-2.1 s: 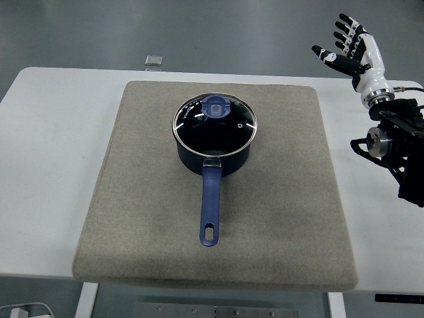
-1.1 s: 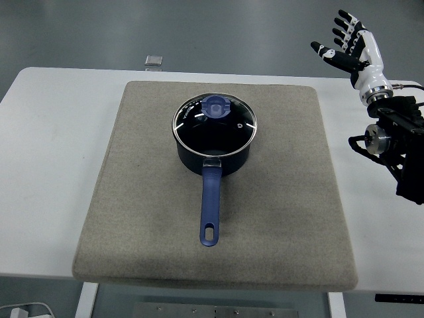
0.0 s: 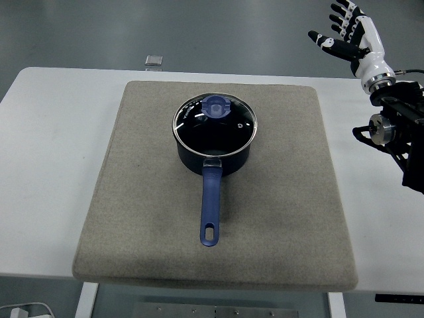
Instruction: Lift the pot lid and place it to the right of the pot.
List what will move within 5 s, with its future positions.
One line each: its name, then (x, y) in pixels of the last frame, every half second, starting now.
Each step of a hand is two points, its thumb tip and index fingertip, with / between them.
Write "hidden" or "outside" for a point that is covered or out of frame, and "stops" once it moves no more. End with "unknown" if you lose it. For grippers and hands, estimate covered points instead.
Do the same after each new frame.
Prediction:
white and black robot hand: (309, 33)/(337, 0) outside outside outside (201, 70)/(151, 32) (218, 105)/(163, 80) (230, 119)/(175, 99) (232, 123)/(178, 104) (233, 123)/(179, 104) (235, 123)/(182, 105) (235, 124)/(182, 106)

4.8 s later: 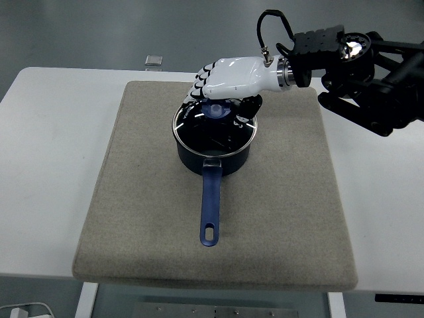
glass lid with blue knob: (215, 125) (215, 125) (215, 125) (213, 125) (212, 126) (210, 125) (209, 124) (214, 106) (231, 81) (258, 74) (272, 85)
white and black robot hand: (236, 124)/(183, 106) (234, 123)/(182, 106) (235, 121)/(183, 103) (231, 123)/(185, 106) (226, 123)/(192, 112) (223, 123)/(195, 114) (222, 121)/(195, 114) (227, 104)/(204, 99) (241, 80)/(223, 75) (265, 74)/(250, 69) (278, 85)/(263, 80)

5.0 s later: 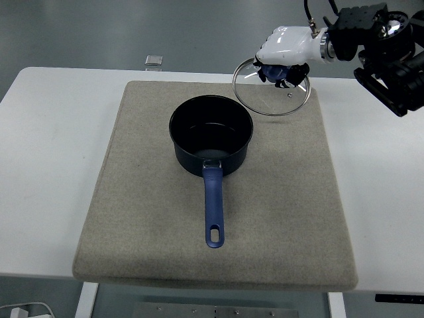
glass lid with blue knob: (272, 85) (290, 104) (296, 114) (299, 122) (300, 125) (301, 126) (301, 127) (303, 125) stops
white and black robot hand: (278, 85)/(263, 80) (296, 102)/(282, 98) (301, 113)/(288, 109) (303, 121)/(291, 117) (305, 125)/(293, 120) (305, 126)/(293, 121) (306, 127)/(294, 123) (312, 126)/(297, 120) (315, 126)/(279, 104) (319, 117)/(282, 94) (322, 91)/(285, 66)

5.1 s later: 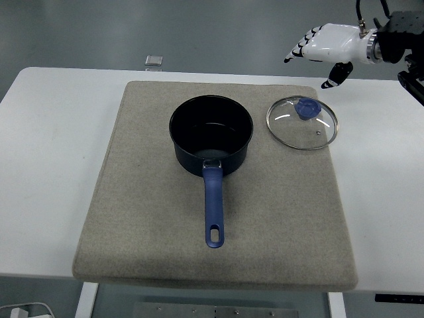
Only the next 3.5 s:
white and black robot hand: (323, 87)/(286, 61) (288, 34)/(278, 2) (275, 44)/(277, 0) (280, 43)/(284, 0) (295, 11)/(310, 0) (303, 14)/(321, 0) (306, 9)/(329, 0) (310, 4)/(335, 0)

